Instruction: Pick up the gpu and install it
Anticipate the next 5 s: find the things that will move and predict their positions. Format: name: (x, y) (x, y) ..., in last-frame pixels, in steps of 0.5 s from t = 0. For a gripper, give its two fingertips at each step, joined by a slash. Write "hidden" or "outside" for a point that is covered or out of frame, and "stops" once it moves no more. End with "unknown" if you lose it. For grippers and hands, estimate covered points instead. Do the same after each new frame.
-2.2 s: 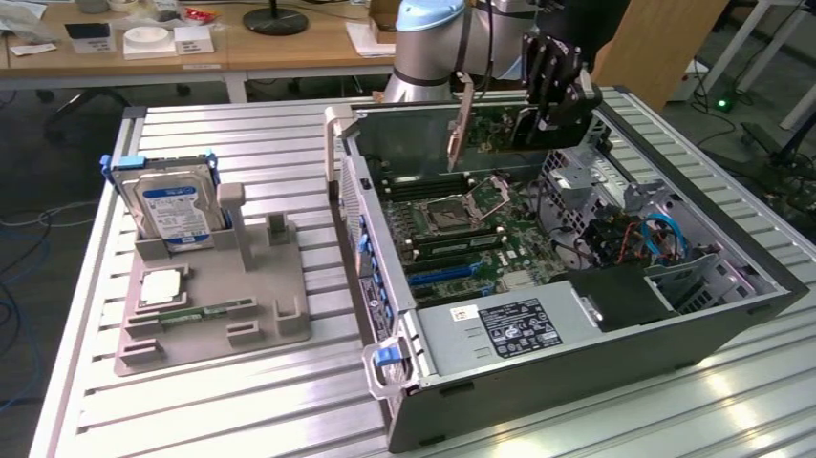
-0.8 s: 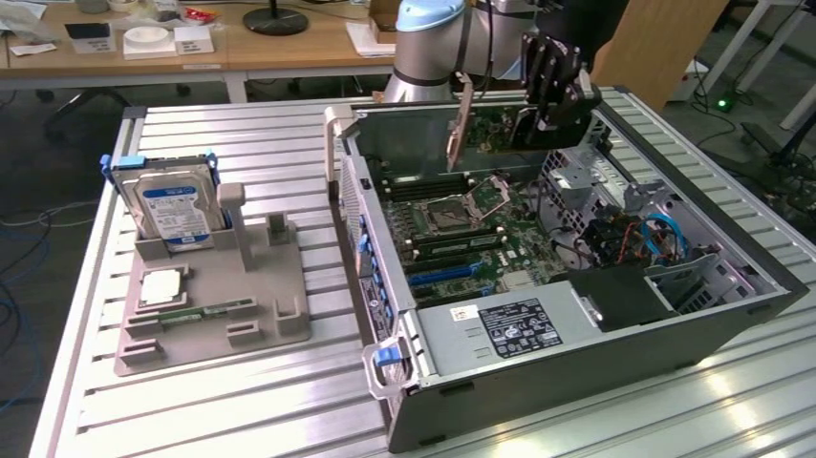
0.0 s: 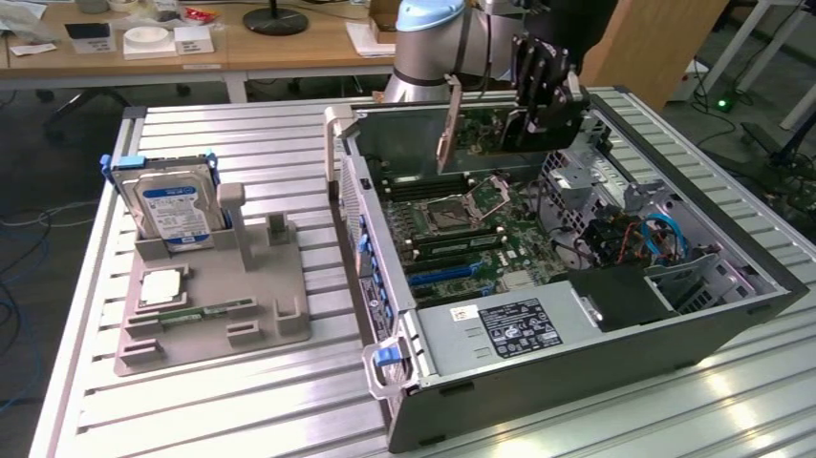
green and black graphics card: (509, 129) (506, 133) (503, 138) (501, 143) (498, 149) (495, 156) (493, 163) (490, 169) (488, 176) (485, 181) (481, 186)
gripper: (518, 134)/(524, 144) (512, 137)/(517, 147) (511, 144)/(517, 154) (510, 147)/(515, 157) (507, 153)/(512, 163) (504, 159)/(510, 170) (502, 165)/(507, 175) (502, 173)/(507, 183) (500, 179)/(505, 189) (497, 184)/(502, 194) (493, 187)/(498, 198)

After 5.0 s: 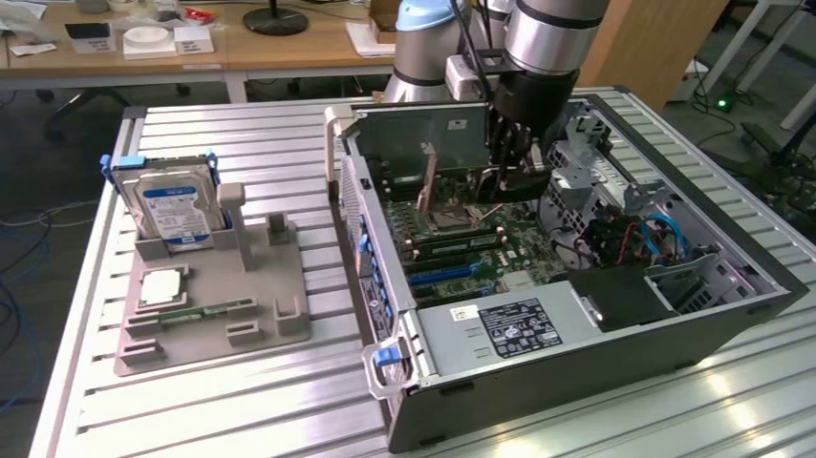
green and black graphics card: (481, 186) (482, 190) (482, 194) (478, 199) (474, 204) (469, 208) (468, 212) (469, 216) (466, 219) (463, 223) (461, 227)
gripper: (493, 187)/(498, 198) (493, 188)/(497, 199) (495, 195)/(500, 205) (490, 200)/(495, 211) (486, 205)/(491, 215) (481, 209)/(485, 219) (481, 215)/(486, 226) (480, 217)/(485, 227) (480, 217)/(485, 228) (474, 220)/(479, 231) (473, 225)/(477, 236)

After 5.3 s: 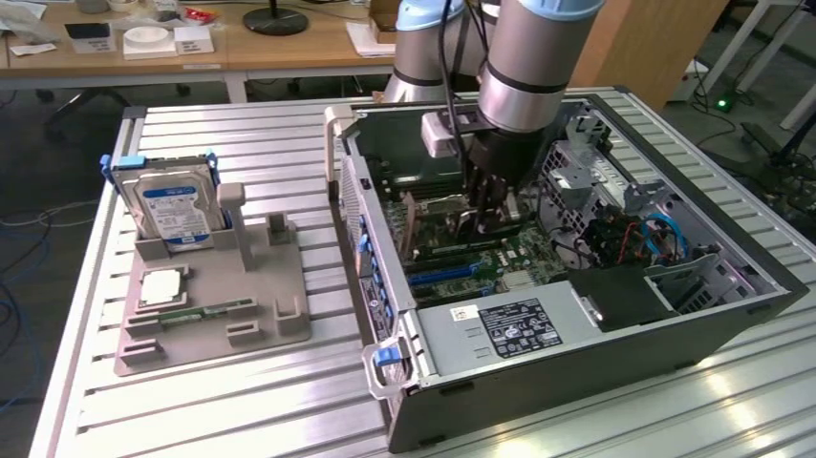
green and black graphics card: (459, 229) (458, 231) (456, 234) (455, 238) (454, 241) (453, 243) (452, 245) (451, 247) stops
gripper: (472, 227)/(477, 238) (471, 229)/(476, 240) (468, 232)/(473, 243) (467, 235)/(472, 246) (465, 238)/(470, 249) (465, 241)/(470, 252) (464, 243)/(468, 254) (462, 245)/(466, 256) stops

